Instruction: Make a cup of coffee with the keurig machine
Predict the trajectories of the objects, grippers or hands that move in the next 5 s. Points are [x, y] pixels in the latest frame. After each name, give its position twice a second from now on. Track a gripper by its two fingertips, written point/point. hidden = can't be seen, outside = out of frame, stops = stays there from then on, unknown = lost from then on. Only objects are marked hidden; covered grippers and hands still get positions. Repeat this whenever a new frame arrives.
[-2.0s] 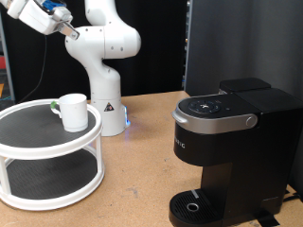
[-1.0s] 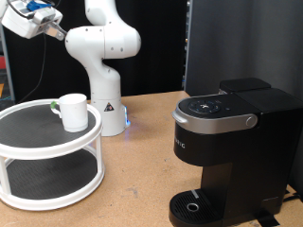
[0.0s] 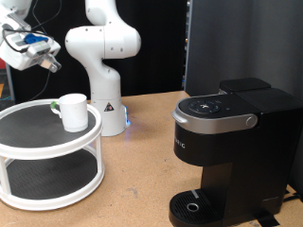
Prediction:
white mug with green-taped handle: [72, 112] [72, 112] [72, 112] [72, 112] [72, 112] [72, 112] [72, 112] [72, 112] [72, 109] [75, 99] [78, 79]
robot gripper: [56, 70]/[60, 67] [54, 83]/[58, 80] [51, 91]/[60, 86] [46, 95]/[63, 87] [50, 101]/[66, 93] [50, 105]/[66, 96] [51, 109]/[65, 99] [54, 108]/[62, 102] [57, 105]/[60, 103] [59, 96]/[62, 93] [62, 77]/[65, 74]

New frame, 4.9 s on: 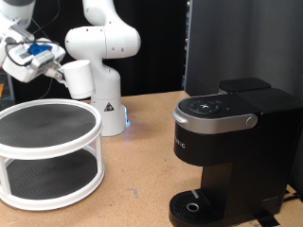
white mug with green-taped handle: [78, 79] [79, 79] [93, 80] [104, 89] [115, 98] [124, 106] [129, 113] [134, 127] [140, 144] [144, 153] [151, 157]
robot gripper: [62, 77]/[64, 74] [62, 78]/[65, 74] [77, 78]/[80, 74] [87, 86]/[90, 82] [98, 94]/[101, 90] [106, 101]/[109, 97] [112, 108]/[115, 104] [118, 122]/[121, 118] [125, 140]/[128, 135] [129, 148]/[132, 143] [135, 153]/[139, 148]

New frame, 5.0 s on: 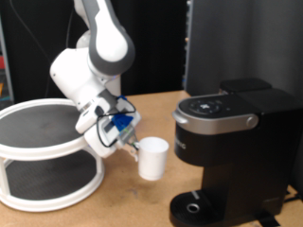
white mug with green-taped handle: [151, 157] [160, 161] [171, 166] [184, 169] [188, 173] [188, 180] [187, 187] [187, 190] [187, 192] stops
robot gripper: [135, 153]/[139, 148] [145, 156]/[149, 151] [156, 161]/[160, 157] [168, 163]/[171, 158] [172, 167]/[175, 162] [171, 174]/[175, 169] [171, 180]/[174, 176] [164, 177]/[169, 168] [156, 171]/[164, 156] [147, 165]/[158, 144] [152, 152]/[161, 132]

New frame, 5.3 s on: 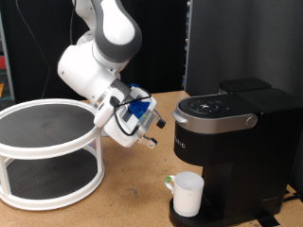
robot gripper: [155, 144]/[163, 125] [154, 117]/[164, 100] [153, 90]/[164, 75] [157, 66]/[172, 47] [166, 61]/[184, 36] [169, 69]/[185, 43] [163, 76]/[176, 52] [153, 82]/[162, 60] [149, 91]/[152, 67] [142, 91]/[143, 68] [145, 87]/[143, 66]

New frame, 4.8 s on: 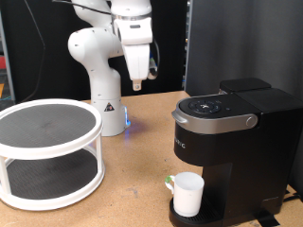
robot gripper: [137, 90]/[138, 68] [156, 82]/[150, 63] [174, 73]/[162, 59] [193, 65]/[176, 53] [213, 57]/[194, 45] [223, 61]/[203, 48] [218, 75]/[204, 66] [213, 90]/[205, 85] [209, 103]/[205, 100] [206, 105]/[202, 102] [202, 108]/[199, 105]

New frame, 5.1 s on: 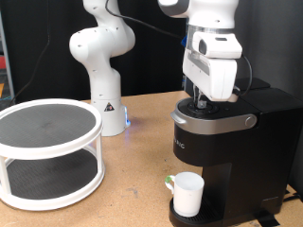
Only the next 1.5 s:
robot gripper: [202, 108]/[199, 105] [198, 108]/[196, 105] [195, 108]/[193, 105] [193, 108]/[191, 105]

